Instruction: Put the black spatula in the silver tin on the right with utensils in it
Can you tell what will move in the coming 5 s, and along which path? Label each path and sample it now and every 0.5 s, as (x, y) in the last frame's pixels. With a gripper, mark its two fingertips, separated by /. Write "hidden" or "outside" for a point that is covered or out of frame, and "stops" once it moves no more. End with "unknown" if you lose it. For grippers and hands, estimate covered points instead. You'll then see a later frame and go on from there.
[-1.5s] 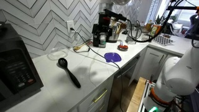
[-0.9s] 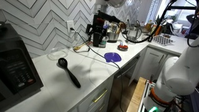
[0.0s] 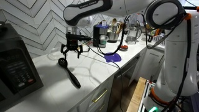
black slotted spatula: (69, 72) (69, 72) (69, 72) (69, 72) (69, 72) (69, 72) (68, 74) (69, 70) (76, 56) (79, 48) (84, 39)
gripper: (78, 58)/(66, 59) (78, 58)/(66, 58) (76, 61)/(64, 63) (74, 65)/(62, 69) (68, 66)/(57, 69) (67, 69)/(55, 72) (66, 71)/(60, 73) (66, 69)/(65, 69) (71, 49)/(70, 49) (78, 39)/(76, 40) (79, 37)/(77, 37)

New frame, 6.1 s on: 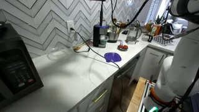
black slotted spatula: (101, 12) (107, 10) (114, 7) (124, 6) (129, 11) (127, 15) (123, 21) (119, 24) (117, 26) (116, 27) (115, 29)
gripper: outside outside outside outside outside (131, 2)/(130, 2) (124, 10)/(123, 10) (122, 10)/(121, 10) (122, 12)/(121, 12) (119, 16)/(118, 16) (117, 18)/(116, 18)

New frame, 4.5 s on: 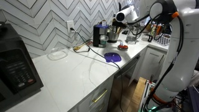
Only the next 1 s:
gripper: (119, 16)/(118, 16) (117, 17)/(116, 17) (117, 20)/(116, 20)

